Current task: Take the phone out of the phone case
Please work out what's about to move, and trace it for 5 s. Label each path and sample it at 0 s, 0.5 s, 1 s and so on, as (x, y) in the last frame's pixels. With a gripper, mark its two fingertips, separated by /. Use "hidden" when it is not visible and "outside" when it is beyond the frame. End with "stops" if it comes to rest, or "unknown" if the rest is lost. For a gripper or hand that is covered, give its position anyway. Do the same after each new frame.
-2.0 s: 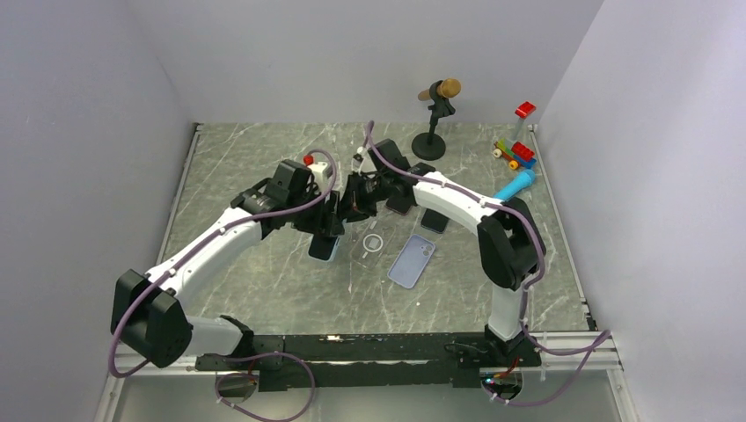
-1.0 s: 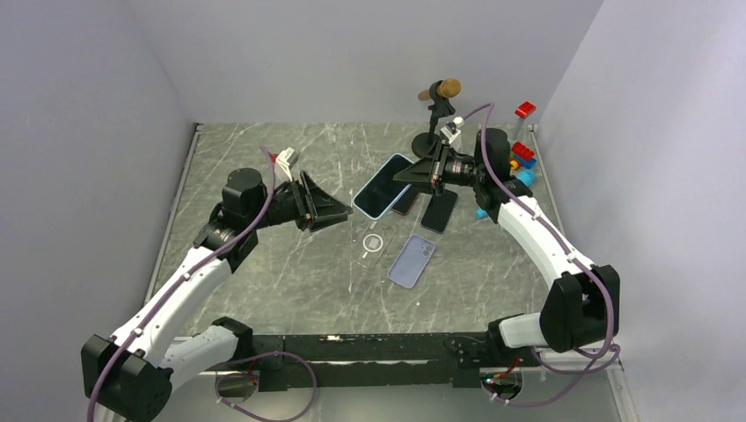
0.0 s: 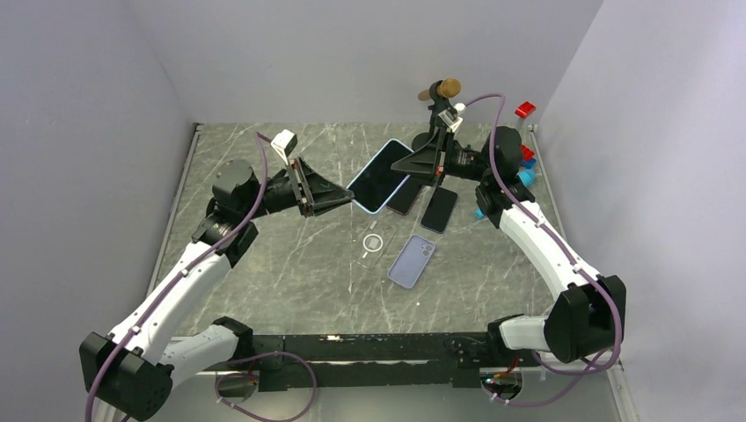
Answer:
black phone: (381, 176) (381, 162) (371, 137) (364, 125) (357, 136) (356, 146) (351, 153) stops
light blue phone case: (381, 176) (381, 162) (371, 137) (364, 125) (357, 136) (356, 146) (351, 153) stops
robot's left gripper: (353, 196)/(353, 193) (352, 181)/(352, 181) (341, 158)/(340, 157) (336, 141)/(336, 141) (327, 171)/(333, 158) (334, 185)/(337, 173) (325, 190)/(331, 182) (311, 179)/(319, 176) (338, 190)/(343, 184) (344, 191)/(346, 183) (347, 186)/(348, 182)
robot's right gripper: (391, 168)/(391, 169) (392, 153)/(391, 155) (383, 127)/(381, 129) (379, 112)/(376, 114) (369, 128)/(367, 130) (365, 134)/(364, 136) (361, 137)/(360, 139) (362, 140)/(362, 142) (357, 140)/(357, 143) stops

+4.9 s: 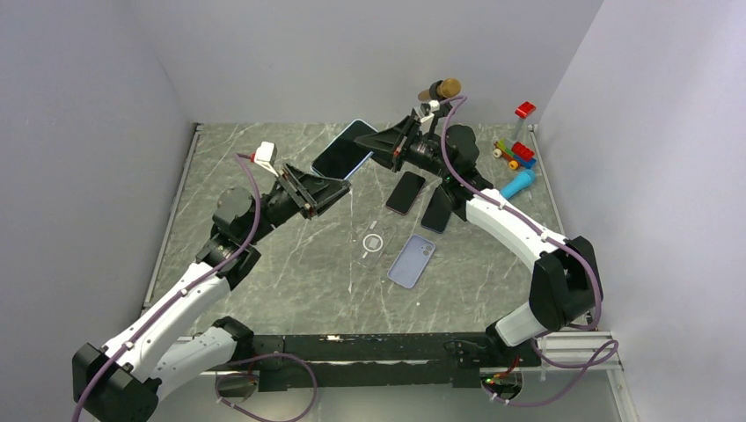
black phone: (345, 152) (346, 147) (345, 148) (344, 150) (339, 159) (338, 165) (340, 163) (340, 161) (334, 163) (356, 156) (366, 173)
light blue phone case: (345, 152) (346, 147) (345, 148) (344, 150) (339, 159) (338, 165) (340, 164) (340, 162) (334, 164) (356, 157) (366, 174)
robot's left gripper: (347, 186)/(348, 181) (348, 180)/(348, 179) (349, 178)/(350, 178) (344, 184)/(346, 185) (340, 188)/(342, 189) (338, 196)/(340, 197) (339, 190)/(341, 190) (336, 188)/(338, 190) (332, 195)/(334, 197) (311, 208)/(323, 213) (313, 170)/(326, 162)
robot's right gripper: (356, 140)/(356, 143) (356, 139)/(356, 142) (357, 134)/(356, 137) (355, 138)/(353, 143) (351, 143)/(349, 148) (350, 156)/(348, 162) (350, 156)/(349, 162) (350, 151)/(348, 157) (345, 154)/(343, 159) (367, 147)/(366, 150) (379, 170)/(379, 171)

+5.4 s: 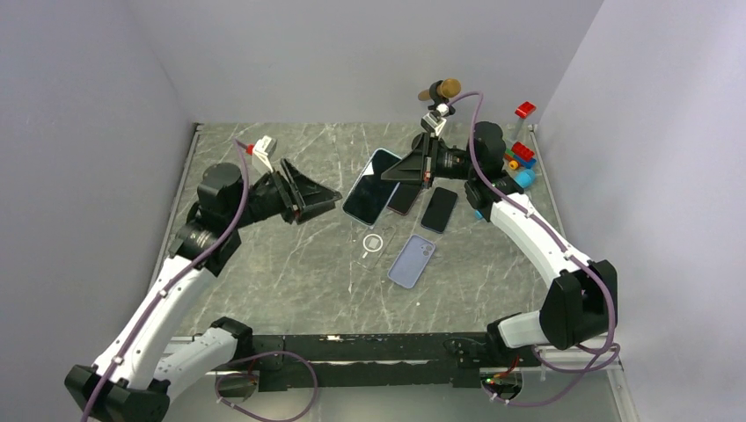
black phone: (372, 188) (373, 182) (374, 175) (374, 171) (370, 173) (365, 174) (356, 168) (348, 159) (345, 155) (343, 156) (348, 171)
light blue phone case: (372, 188) (373, 182) (374, 175) (374, 171) (370, 173) (365, 174) (356, 168) (348, 160) (345, 156) (351, 155) (391, 169)
robot's left gripper: (334, 203)/(340, 194) (342, 206)/(345, 192) (346, 197)/(347, 181) (349, 195)/(349, 179) (354, 189)/(354, 182) (358, 185)/(358, 184) (347, 177)/(347, 176) (340, 168)/(340, 167) (339, 167)/(339, 166) (336, 166)/(336, 165) (337, 179)/(337, 178)
robot's right gripper: (382, 175)/(382, 177) (381, 171)/(381, 173) (382, 161)/(382, 164) (381, 162)/(381, 164) (377, 164)/(377, 166) (373, 164)/(373, 166) (366, 172)/(364, 181) (356, 193)/(356, 195) (347, 194)/(348, 196) (336, 189)/(336, 189) (375, 195)/(376, 196)

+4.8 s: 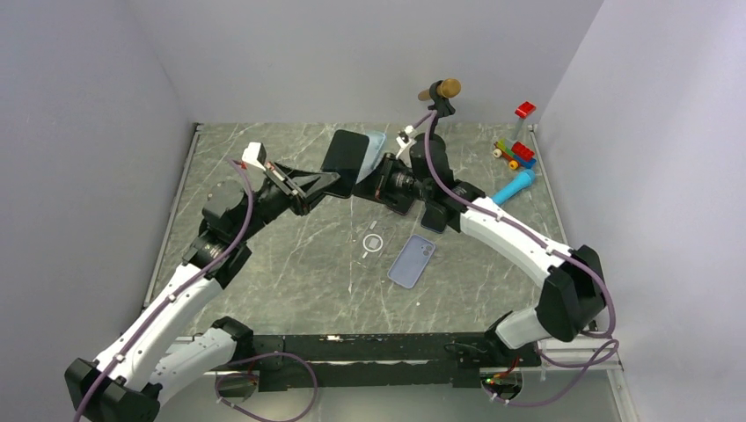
black phone: (343, 163) (359, 188) (366, 182) (372, 169) (367, 176) (358, 181) stops
light blue phone case: (366, 161) (442, 185) (453, 203) (444, 205) (435, 201) (397, 206) (363, 223) (337, 241) (333, 235) stops
robot's left gripper: (337, 175)/(337, 174) (351, 195)/(352, 194) (361, 187)/(362, 186) (367, 177)/(367, 176) (356, 187)/(362, 174) (340, 191)/(353, 171) (303, 186)/(327, 173) (283, 248)/(308, 237) (278, 252)/(305, 241) (282, 247)/(308, 236) (273, 230)/(300, 221)
robot's right gripper: (352, 190)/(354, 191) (430, 213)/(432, 214) (444, 232)/(446, 232) (436, 233)/(438, 234) (425, 226)/(427, 227) (389, 232)/(391, 233) (352, 243)/(354, 244) (325, 258)/(326, 259) (321, 256)/(322, 257) (312, 254)/(328, 274) (351, 227)/(376, 235)

